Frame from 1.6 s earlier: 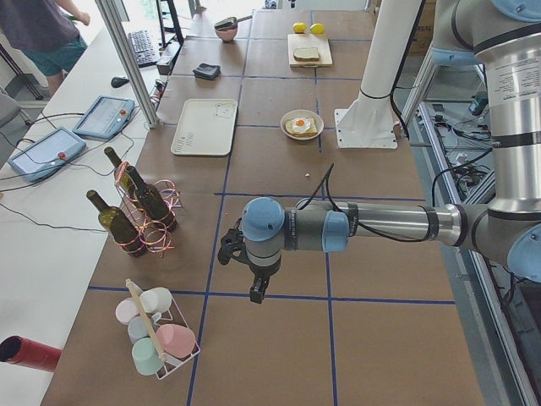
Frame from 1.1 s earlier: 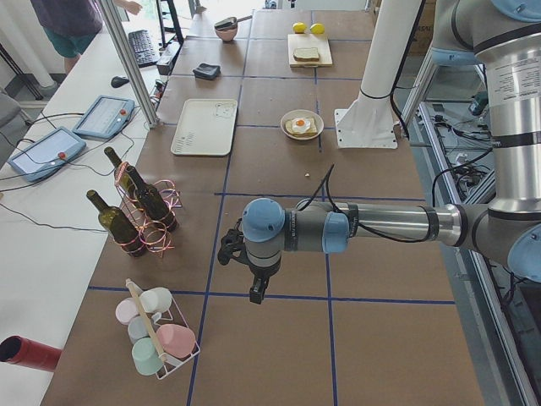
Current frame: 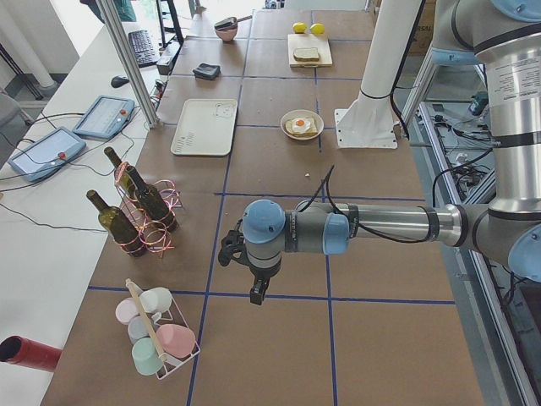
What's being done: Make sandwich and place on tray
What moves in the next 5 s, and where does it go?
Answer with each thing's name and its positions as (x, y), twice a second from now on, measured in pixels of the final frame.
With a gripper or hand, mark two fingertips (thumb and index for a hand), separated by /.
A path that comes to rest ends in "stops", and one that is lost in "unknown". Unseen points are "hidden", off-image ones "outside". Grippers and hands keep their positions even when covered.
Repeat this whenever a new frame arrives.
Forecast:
robot's right gripper: (284, 11)/(281, 5) (287, 22)/(284, 17) (292, 40)/(290, 36) (296, 51)/(294, 48) (298, 54)/(297, 51) (301, 53)/(299, 50) (301, 53)/(300, 51) (301, 54)/(301, 52) (301, 53)/(301, 53) (300, 52)/(300, 52) (297, 46)/(297, 46)

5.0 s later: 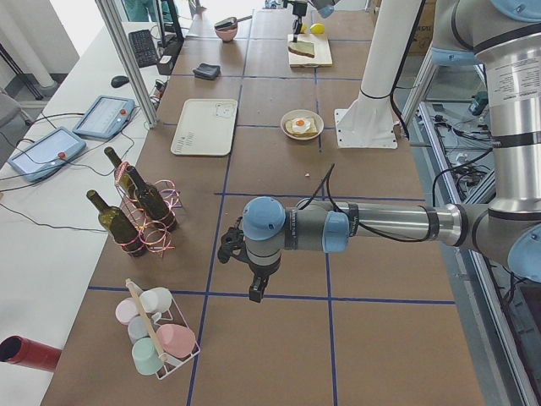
plain bread slice: (301, 49) (298, 73) (296, 96) (296, 106) (298, 112) (300, 118) stops
robot's left gripper: (259, 295)/(270, 266) (260, 297)/(271, 267) (261, 299)/(271, 269) (261, 299)/(271, 270) (262, 300)/(272, 270) (262, 301)/(272, 271) (262, 300)/(272, 270) (254, 288)/(266, 260) (224, 261)/(242, 237) (195, 216)/(218, 198) (210, 178)/(231, 160)
robot's right gripper: (296, 45)/(296, 45) (284, 58)/(284, 58) (285, 90)/(285, 90) (295, 109)/(295, 109) (295, 113)/(295, 113) (293, 115)/(293, 115) (287, 111)/(284, 108) (271, 91)/(268, 84) (262, 64)/(257, 57) (269, 32)/(265, 26) (281, 11)/(278, 4)

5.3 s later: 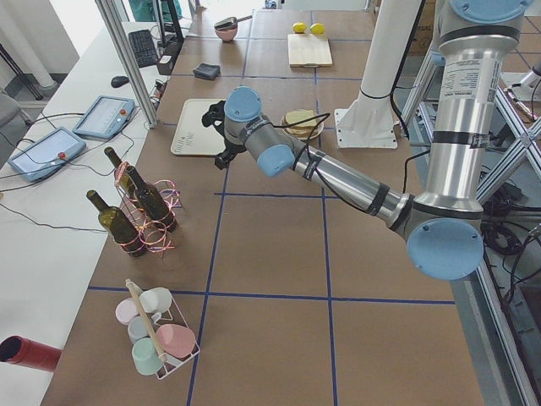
plain bread slice: (300, 119) (300, 119) hidden hidden hidden (300, 119) (300, 119) (299, 119) (290, 114) (281, 110) (249, 106)
white plate with bread and fried egg: (302, 125) (302, 125) (302, 125) (302, 125) (302, 125) (302, 125) (302, 125) (300, 124) (291, 120) (282, 116) (249, 112)
robot's left gripper: (235, 161)/(253, 144) (265, 147)/(273, 128) (286, 140)/(288, 122) (290, 144)/(291, 128) (301, 145)/(300, 131) (305, 143)/(305, 135) (308, 145)/(308, 137) (308, 141)/(308, 140) (307, 136)/(307, 135) (291, 133)/(290, 132) (256, 127)/(256, 126)

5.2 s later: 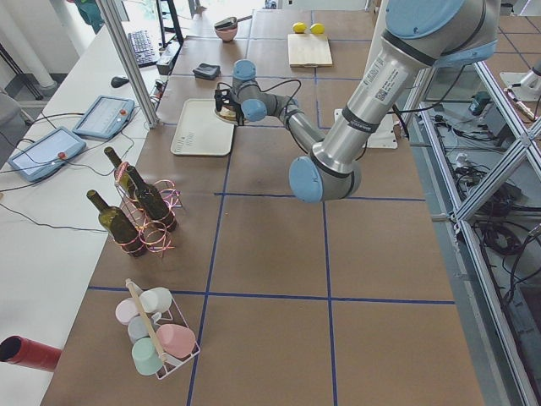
plain bread slice: (234, 104) (211, 107) (202, 110) (202, 112) stops
white plate with bread and fried egg: (234, 111) (211, 113) (202, 116) (201, 119) stops
hand on the left: outside (56, 14)/(55, 19) (48, 21)/(48, 26) (37, 33)/(36, 37) (26, 44)/(25, 49) (15, 60)/(13, 64) (11, 71)/(9, 76) (9, 82)/(7, 86) outside outside (7, 90)/(6, 94)
hand on the right: outside (88, 10)/(91, 14) (85, 15)/(88, 20) (79, 23)/(83, 28) (74, 31)/(78, 36) (68, 54)/(72, 60) (69, 61)/(72, 66) (71, 63)/(74, 68) stops
robot's left gripper: (239, 126)/(239, 125) (208, 124)/(208, 124) (201, 129)/(201, 128) (199, 134)/(200, 120) (207, 136)/(214, 120) (214, 165)/(227, 148) (220, 245)/(236, 221) (258, 296)/(267, 266) (267, 303)/(274, 272) stops

